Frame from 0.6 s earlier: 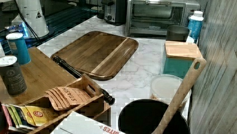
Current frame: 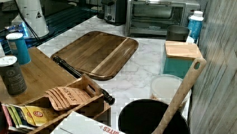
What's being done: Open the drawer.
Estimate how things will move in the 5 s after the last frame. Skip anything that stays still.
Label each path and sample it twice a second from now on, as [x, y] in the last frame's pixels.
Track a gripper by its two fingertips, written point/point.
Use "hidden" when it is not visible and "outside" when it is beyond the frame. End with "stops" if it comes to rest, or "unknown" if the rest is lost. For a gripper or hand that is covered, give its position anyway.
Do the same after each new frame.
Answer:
black robot gripper: outside outside outside [86, 36]/[114, 33] [84, 46]/[110, 43] [83, 59]/[106, 54] [85, 67]/[108, 62] [79, 73]/[104, 72] [73, 76]/[99, 80] [74, 77]/[100, 80] [76, 78]/[101, 81]

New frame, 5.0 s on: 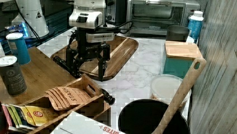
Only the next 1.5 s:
wooden drawer with black handle: [72, 86] [73, 85] [78, 82] [91, 76]
black robot gripper: [76, 78]/[101, 81] [77, 78]/[103, 78] [83, 76]/[110, 75] [97, 71]/[120, 70]

